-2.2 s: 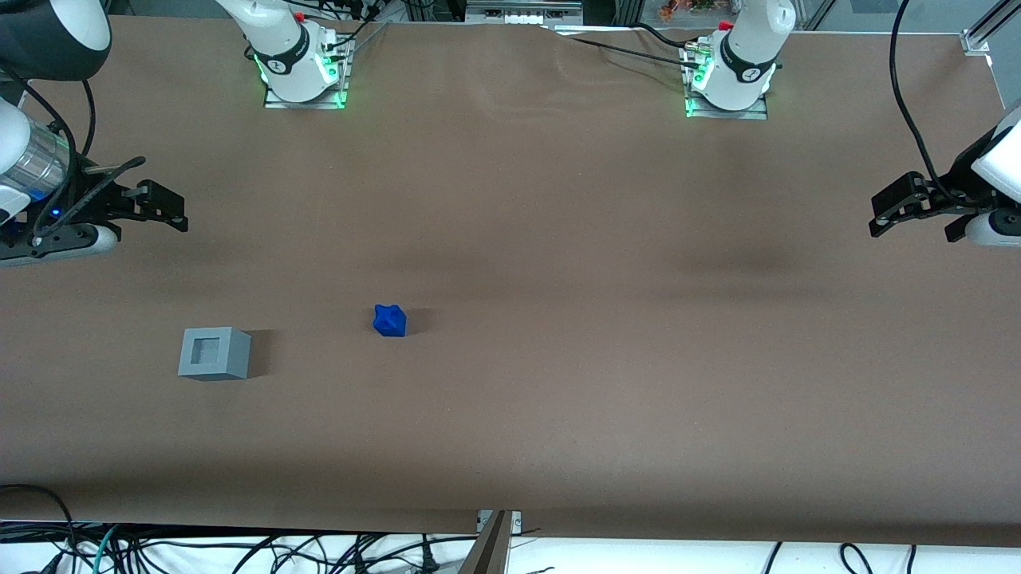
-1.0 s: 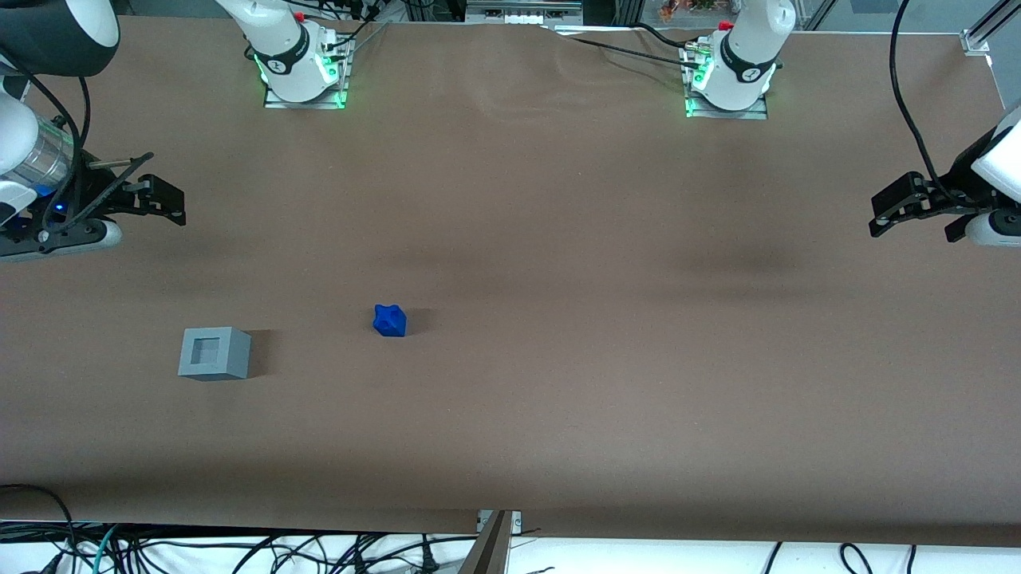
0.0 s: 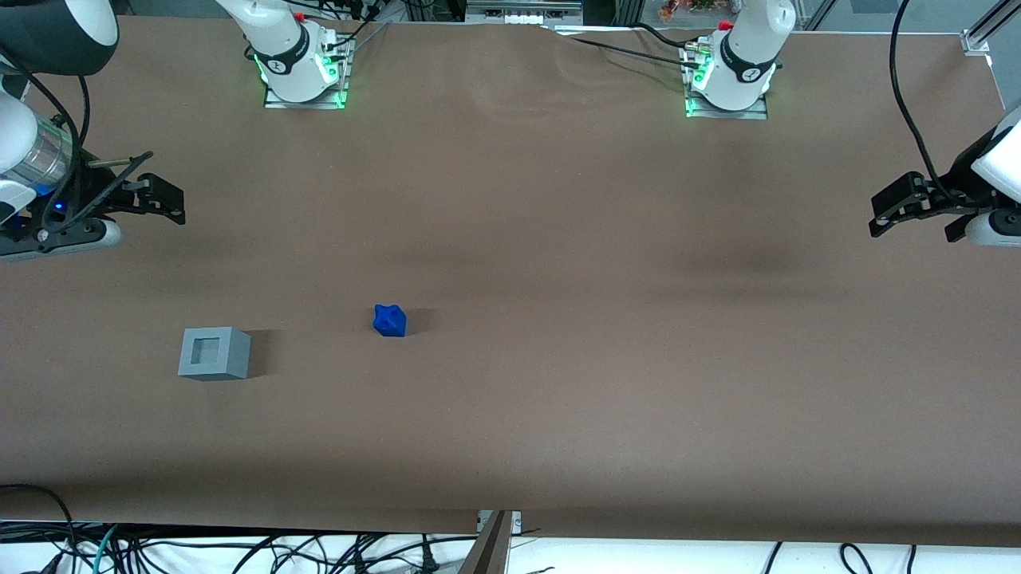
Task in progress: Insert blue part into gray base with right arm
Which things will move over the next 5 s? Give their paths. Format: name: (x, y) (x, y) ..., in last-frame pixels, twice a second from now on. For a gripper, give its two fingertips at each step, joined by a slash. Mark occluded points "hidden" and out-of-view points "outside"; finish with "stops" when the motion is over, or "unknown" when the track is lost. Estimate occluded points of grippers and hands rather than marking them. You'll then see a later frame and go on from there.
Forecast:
blue part: (389, 320) (389, 320) (389, 320) (389, 320) (389, 320) (389, 320) (389, 320) (389, 320) (392, 323) (385, 327) (294, 330)
gripper: (116, 228)/(179, 219) (116, 228)/(179, 218) (116, 228)/(179, 218) (116, 228)/(179, 218) (118, 228)/(181, 219) (224, 280)/(278, 278) (326, 325)/(371, 329) (355, 323)/(398, 329) (375, 317)/(414, 322) (382, 321)/(404, 324) (282, 327)/(307, 325)

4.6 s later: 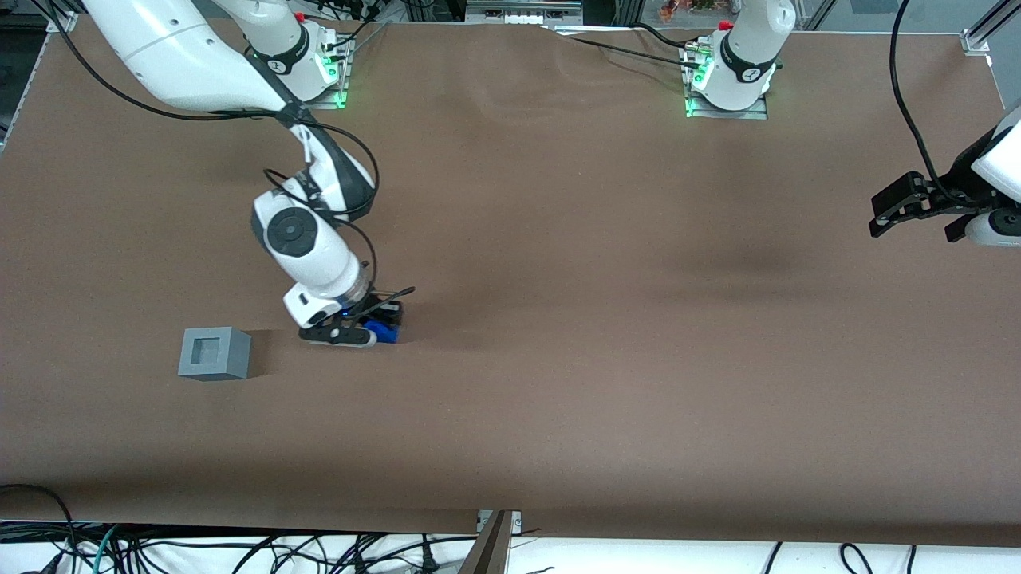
blue part: (380, 328) (265, 330) (216, 339) (186, 346) (189, 350) (191, 354) (192, 354) (192, 354) (190, 352) stops
gripper: (369, 325)/(392, 326) (248, 329)/(275, 326) (178, 338)/(206, 331) (164, 351)/(191, 346) (171, 353)/(197, 350) (175, 355)/(200, 351) (178, 355)/(203, 352) (178, 354)/(203, 352) (174, 352)/(199, 350) (175, 350)/(199, 349) (182, 344)/(206, 342)

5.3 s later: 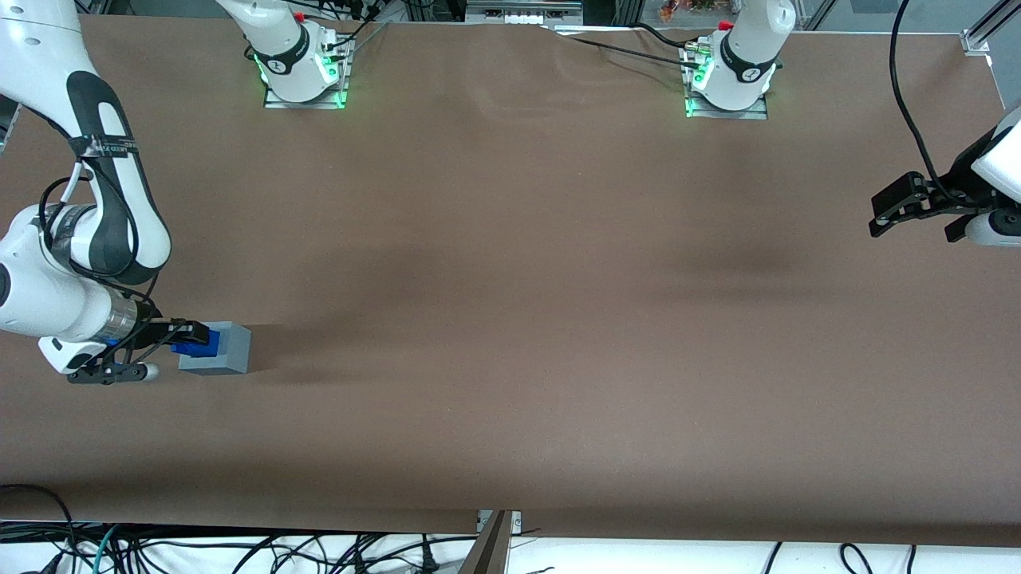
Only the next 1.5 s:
gripper: (183, 342)/(207, 341) (173, 345)/(214, 343) (140, 331)/(191, 326) (70, 215)/(136, 209)

